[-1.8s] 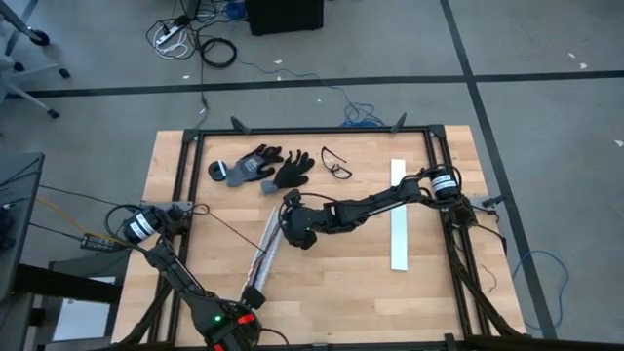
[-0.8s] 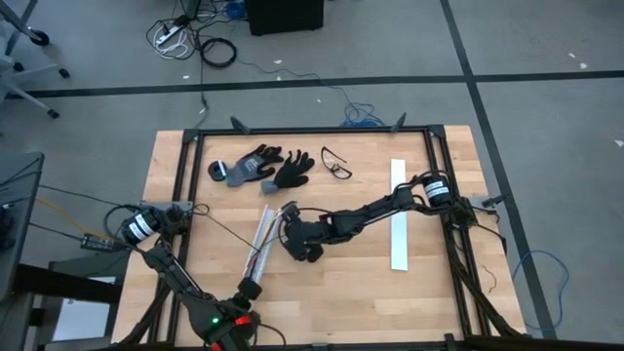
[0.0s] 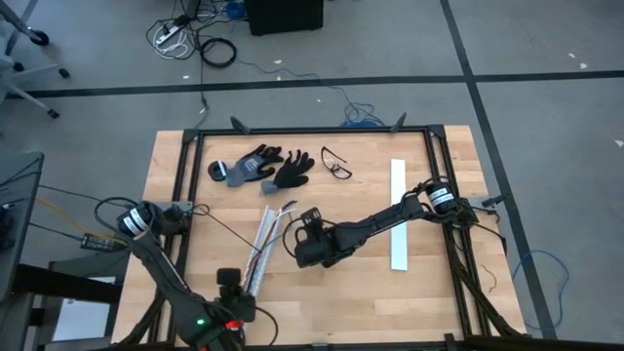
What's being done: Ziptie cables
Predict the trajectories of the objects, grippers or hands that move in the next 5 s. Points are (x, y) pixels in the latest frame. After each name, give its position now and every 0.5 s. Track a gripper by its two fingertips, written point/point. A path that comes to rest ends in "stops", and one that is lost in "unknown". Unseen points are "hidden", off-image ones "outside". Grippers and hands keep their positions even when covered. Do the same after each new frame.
white slotted cable duct: (254, 269) (254, 269) (254, 269) (254, 269) (254, 269) (258, 269) (274, 251) (282, 229) (283, 218) stops
multicolored cable bundle: (254, 267) (254, 267) (254, 267) (254, 267) (254, 267) (257, 267) (275, 249) (284, 229) (286, 220) stops
black zip tie: (231, 231) (231, 231) (231, 231) (231, 231) (231, 231) (249, 235) (279, 224) (293, 209) (295, 201) stops
black zip tie: hidden (210, 317) (210, 317) (210, 317) (210, 317) (210, 304) (218, 246) (231, 195) (236, 176) stops
robot's left gripper: (244, 294)/(244, 305) (252, 254)/(258, 262) (267, 213)/(274, 219) (264, 217)/(270, 222) (262, 215)/(269, 220) (283, 215)/(283, 215) (320, 225)/(320, 225) (330, 239)/(330, 243) (327, 207)/(328, 217) (306, 236)/(301, 245) (309, 244)/(303, 251)
robot's right gripper: (312, 236)/(307, 227) (347, 239)/(344, 228) (363, 265)/(362, 253) (370, 266)/(369, 255) (371, 267)/(369, 255) (373, 271)/(372, 259) (383, 281)/(382, 270) stops

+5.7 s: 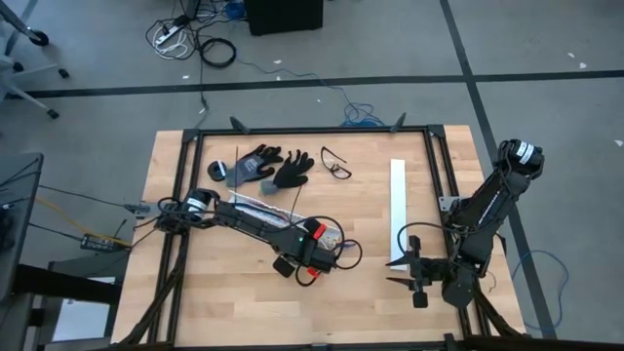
white slotted cable duct: (283, 218) (285, 219) (285, 219) (285, 217) (284, 216) (287, 216) (292, 216) (295, 214) (288, 208) (287, 210) (286, 213)
black zip tie: (295, 200) (293, 198) (295, 193) (298, 186) (302, 180) (306, 178) (310, 178) (308, 175) (300, 171) (300, 173) (299, 177)
robot's left gripper: (305, 240)/(301, 246) (304, 241)/(303, 241) (312, 244)/(312, 244) (318, 235)/(318, 235) (316, 225)/(316, 225) (326, 224)/(326, 224) (327, 221)/(327, 221) (331, 211)/(331, 212) (327, 206)/(327, 206) (326, 198)/(326, 198) (321, 206)/(321, 206)
robot's right gripper: (387, 279)/(386, 267) (387, 279)/(386, 267) (387, 279)/(386, 267) (387, 279)/(386, 267) (387, 280)/(386, 268) (384, 278)/(383, 266) (364, 253)/(366, 242) (355, 246)/(357, 233) (355, 245)/(355, 244) (353, 244)/(353, 244) (344, 209)/(344, 209)

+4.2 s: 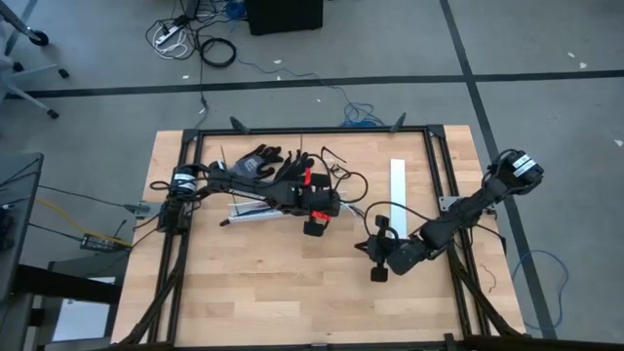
black zip tie: (301, 171) (300, 175) (299, 179) (297, 183) (302, 186) (303, 186) (303, 186) (303, 186) (303, 186) (303, 186) (304, 194)
robot's left gripper: (328, 203)/(328, 203) (323, 199)/(323, 199) (322, 216)/(322, 216) (322, 223)/(322, 223) (327, 223)/(327, 223) (328, 223)/(327, 223) (327, 210)/(326, 215) (318, 205)/(318, 210) (321, 205)/(320, 210) (320, 205)/(319, 210) (299, 204)/(299, 210)
robot's right gripper: (355, 246)/(355, 246) (351, 227)/(351, 227) (341, 207)/(341, 207) (337, 218)/(337, 218) (335, 222)/(335, 222) (334, 223)/(334, 223) (337, 224)/(337, 224) (337, 216)/(337, 216) (344, 230)/(344, 230) (352, 229)/(352, 229) (366, 230)/(366, 230)

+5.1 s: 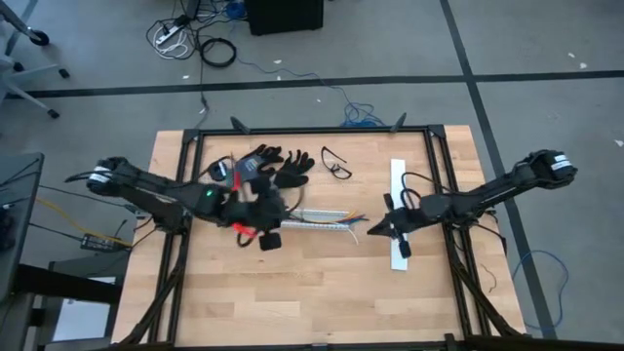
robot's left gripper: (290, 207)/(291, 213) (273, 213)/(274, 218) (271, 212)/(272, 217) (277, 210)/(278, 215) (287, 201)/(287, 207) (293, 207)/(292, 212) (295, 207)/(295, 212) (295, 205)/(295, 210) (295, 207)/(295, 213) (300, 203)/(299, 212) (301, 205)/(301, 212)
robot's right gripper: (367, 232)/(367, 232) (336, 231)/(334, 221) (296, 236)/(294, 223) (297, 233)/(296, 220) (305, 231)/(305, 219) (301, 222)/(301, 210) (299, 216)/(299, 209) (301, 211)/(301, 211) (301, 207)/(301, 207) stops

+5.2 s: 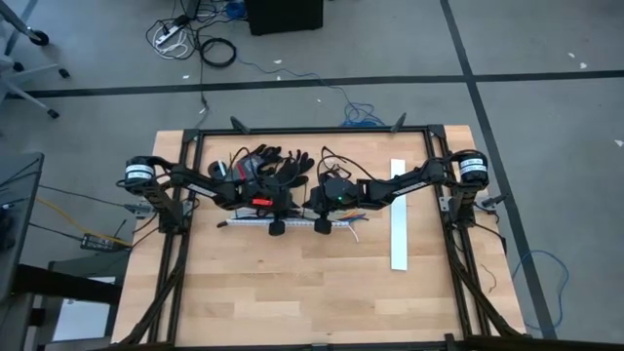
white slotted cable duct: (289, 217) (289, 219) (289, 219) (289, 221) (288, 223) (285, 222) (286, 223) (286, 222) (288, 223) (293, 225) (298, 227)
multicolored cable bundle: (292, 215) (292, 217) (292, 217) (292, 220) (291, 221) (289, 221) (290, 222) (290, 221) (292, 223) (296, 225) (301, 228)
black zip tie: (233, 185) (232, 187) (232, 188) (232, 190) (231, 191) (230, 185) (232, 185) (235, 184) (237, 186) (239, 190) (242, 195)
robot's right gripper: (302, 205)/(302, 205) (302, 205)/(302, 205) (302, 205)/(302, 205) (301, 205)/(301, 205) (300, 212)/(300, 212) (302, 215)/(302, 215) (301, 218)/(301, 218) (301, 215)/(301, 215) (305, 216)/(305, 216) (305, 213)/(307, 201) (336, 201)/(341, 188)

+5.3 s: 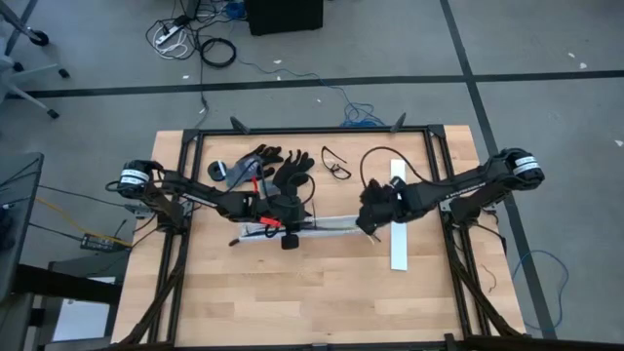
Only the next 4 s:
flat white duct cover: (399, 214) (399, 214) (399, 214) (399, 214) (398, 214) (397, 214) (393, 215) (383, 205) (366, 210)
robot's left gripper: (312, 216)/(312, 222) (311, 198)/(315, 211) (311, 195)/(315, 207) (313, 196)/(316, 210) (313, 193)/(316, 206) (313, 193)/(315, 206) (309, 187)/(313, 200) (300, 182)/(304, 196) (289, 186)/(292, 200)
robot's right gripper: (363, 206)/(371, 196) (390, 206)/(403, 199) (390, 207)/(407, 205) (391, 204)/(410, 203) (388, 207)/(406, 206) (390, 208)/(404, 207) (383, 210)/(396, 206) (374, 201)/(386, 195) (360, 207)/(368, 195)

